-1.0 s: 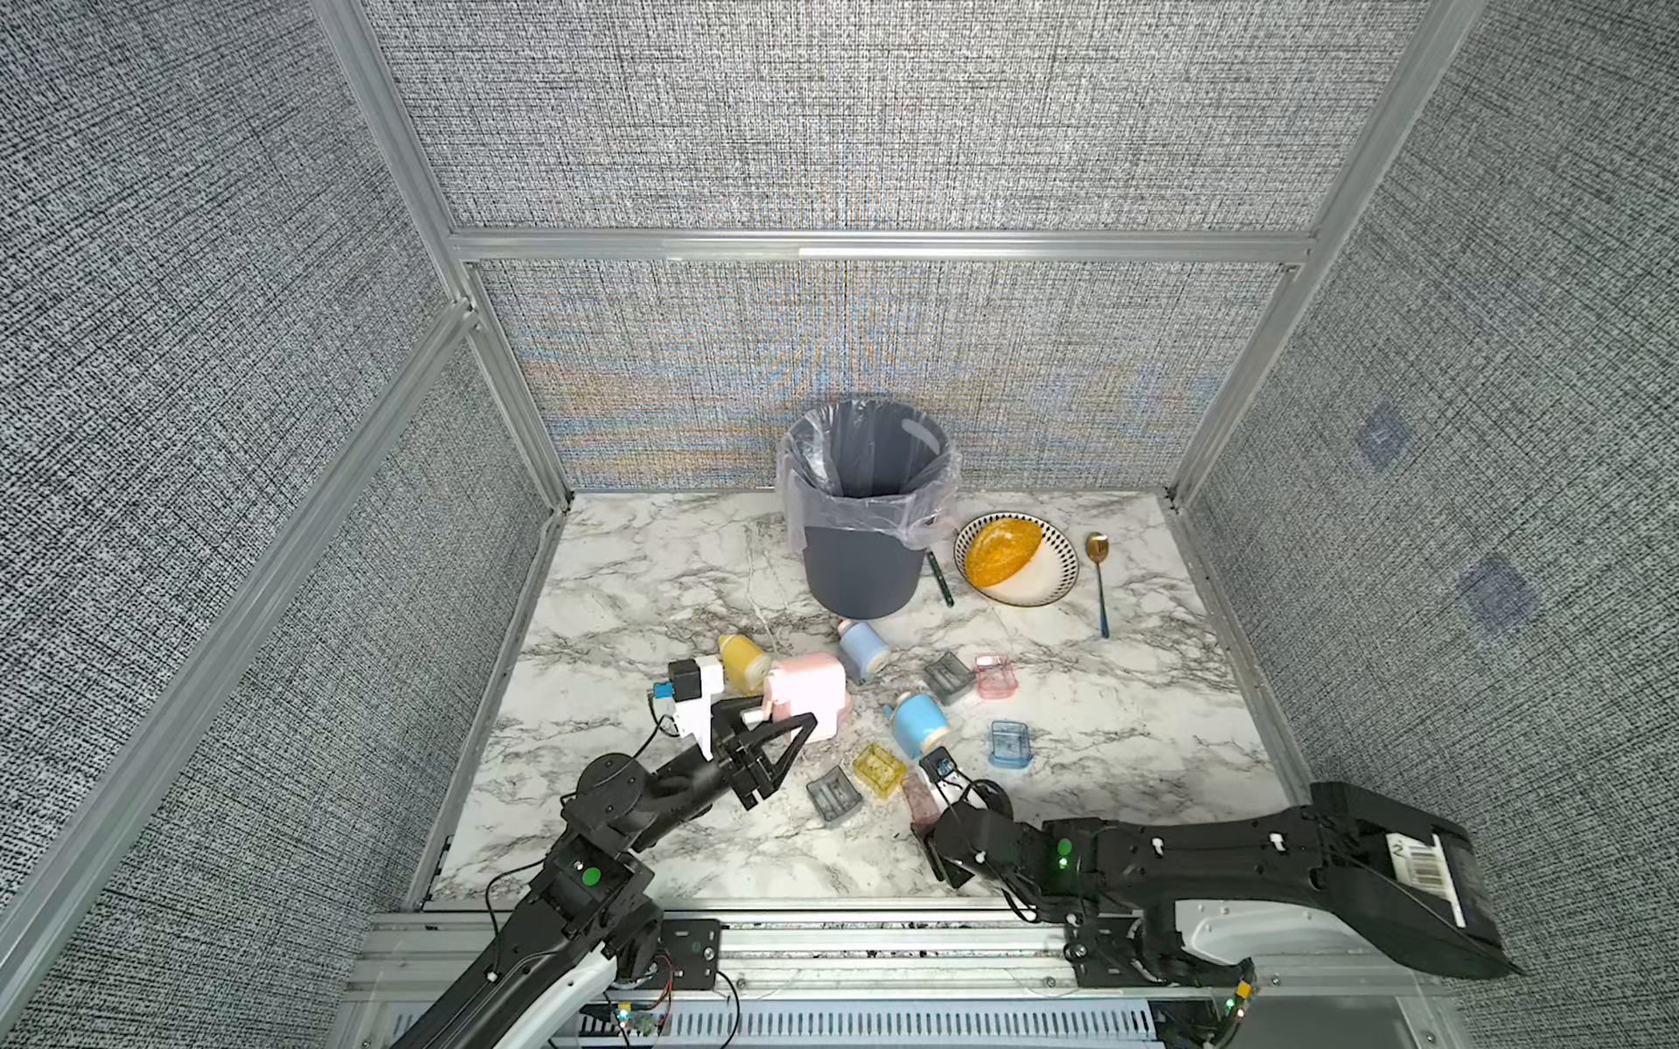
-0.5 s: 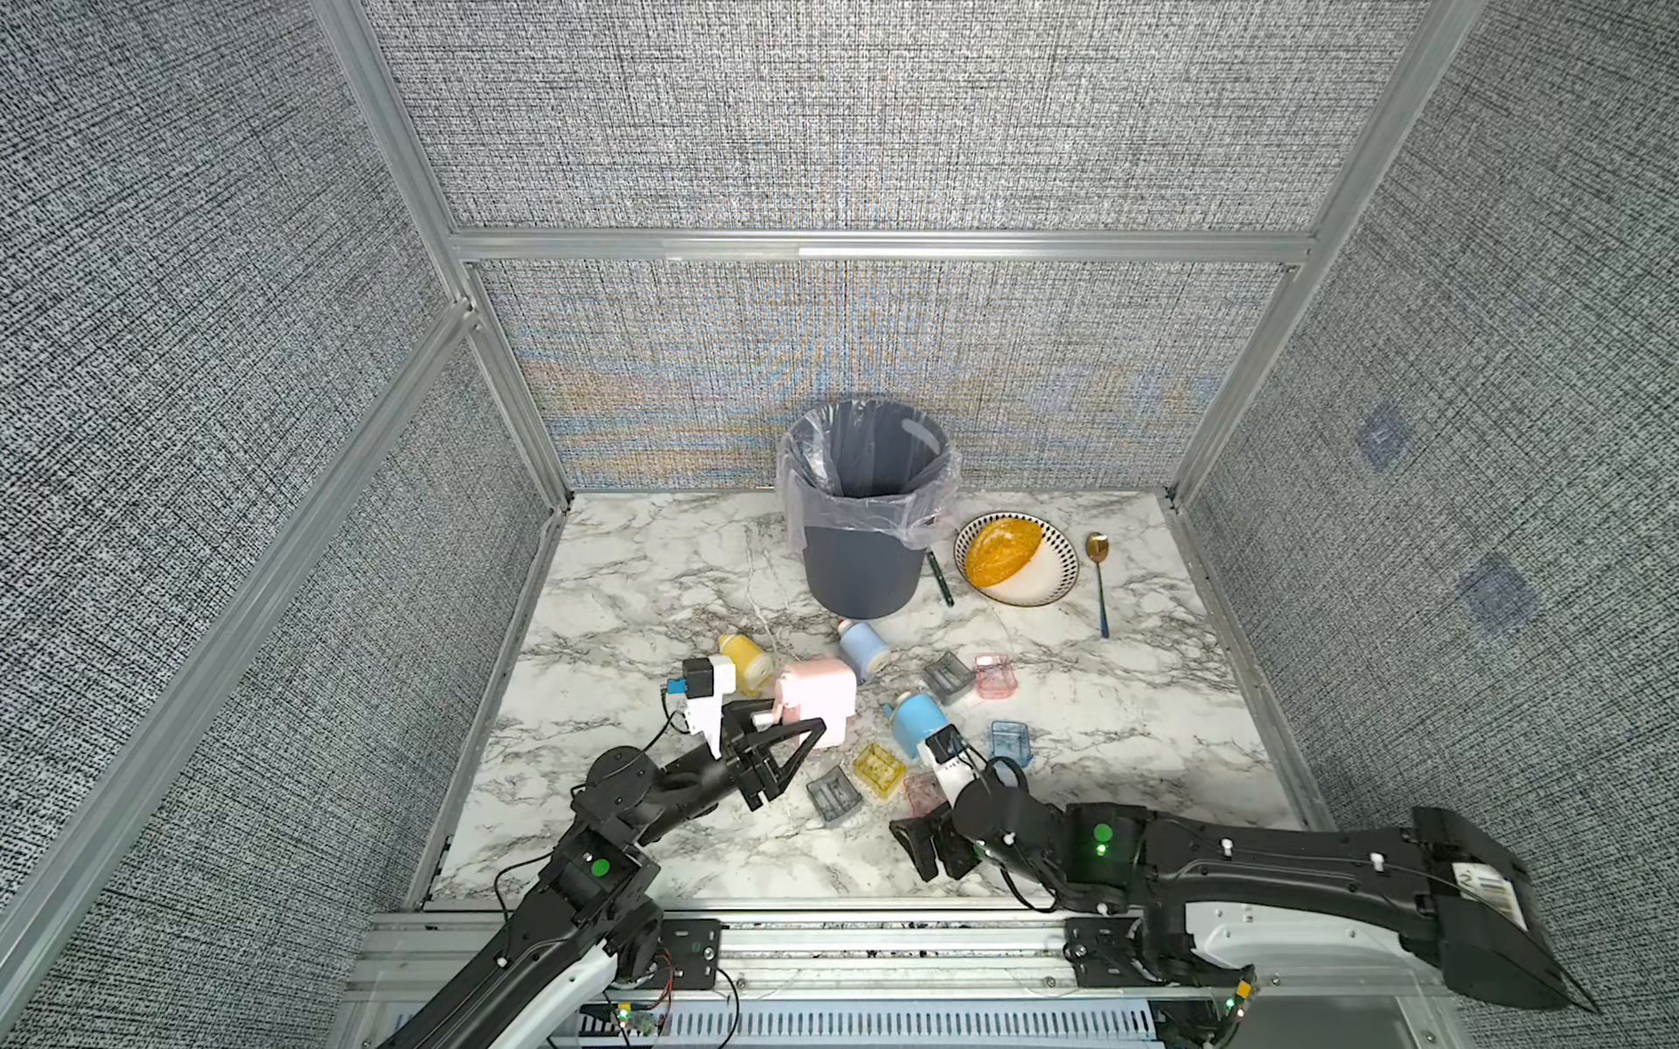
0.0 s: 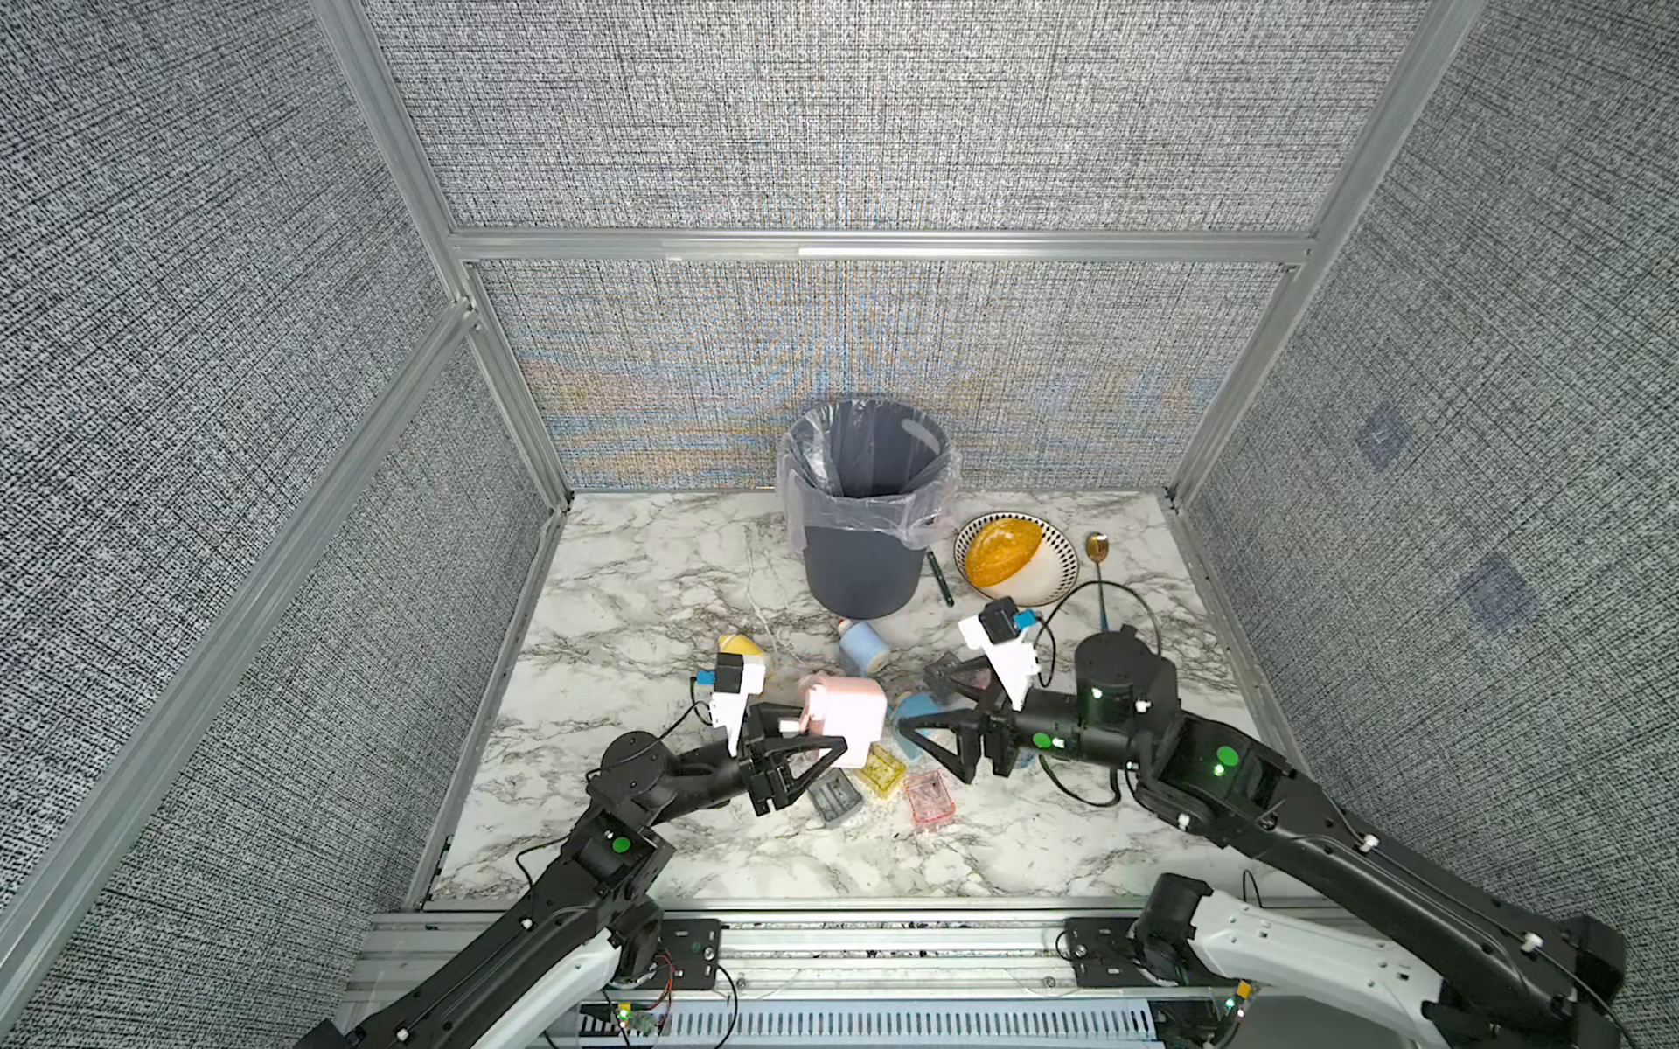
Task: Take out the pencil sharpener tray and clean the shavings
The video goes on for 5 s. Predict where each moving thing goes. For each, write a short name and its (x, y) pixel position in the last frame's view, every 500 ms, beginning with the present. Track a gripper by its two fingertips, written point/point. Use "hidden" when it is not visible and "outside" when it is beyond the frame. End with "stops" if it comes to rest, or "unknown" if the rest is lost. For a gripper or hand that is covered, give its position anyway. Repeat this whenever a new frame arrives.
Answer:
pink pencil sharpener body: (842, 716) (855, 728) (860, 740) (833, 758) (806, 775) (763, 785) stops
left gripper: (845, 747)/(816, 713) (853, 761)/(827, 719) (850, 765)/(824, 721) (800, 735)/(761, 709) (750, 704)/(697, 697) (716, 694)/(656, 700) (713, 697)/(653, 705) (720, 689)/(655, 699) (711, 647)/(645, 651) (697, 622)/(625, 624) (681, 635)/(595, 644)
right gripper: (900, 726)/(929, 679) (882, 737)/(901, 687) (862, 748)/(874, 697) (828, 767)/(847, 723) (795, 785)/(821, 748) (750, 804)/(779, 766) (736, 806)/(764, 766) (732, 803)/(768, 759) (843, 720)/(887, 692) (960, 659)/(1016, 649) (1044, 662)/(1116, 665)

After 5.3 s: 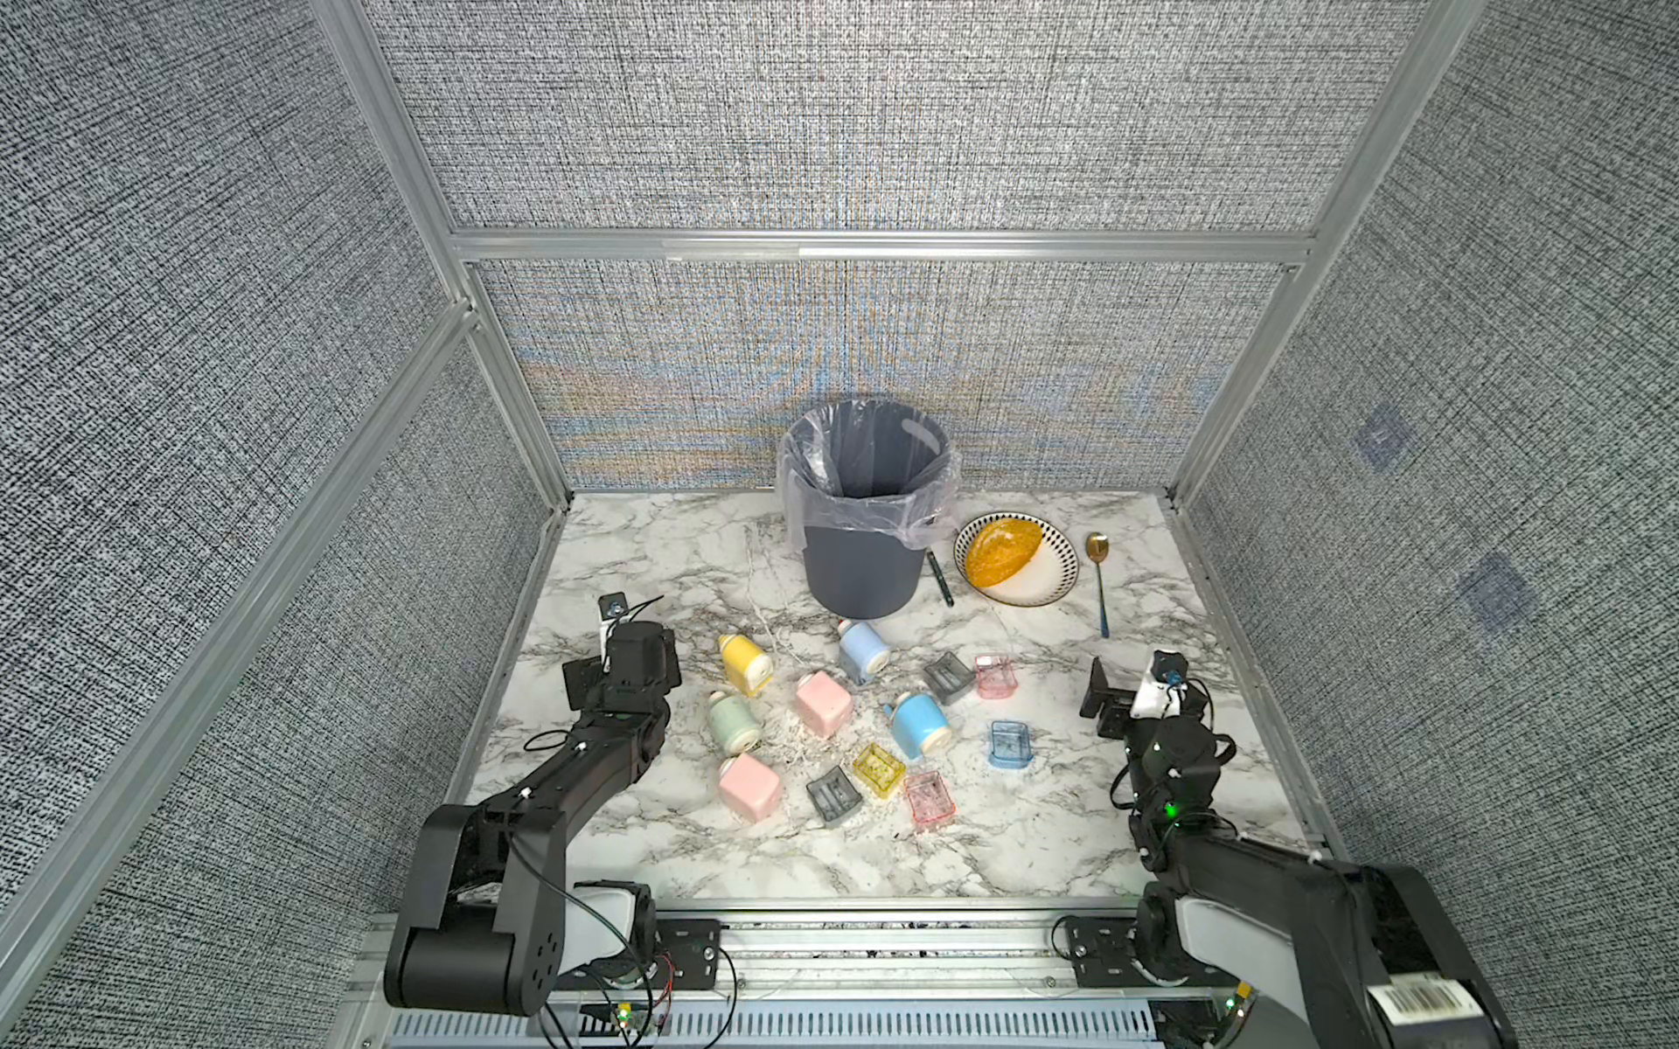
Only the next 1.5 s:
right gripper: (1094, 663)/(1175, 674) (1080, 649)/(1161, 662) (1065, 632)/(1146, 645) (1062, 635)/(1144, 648)

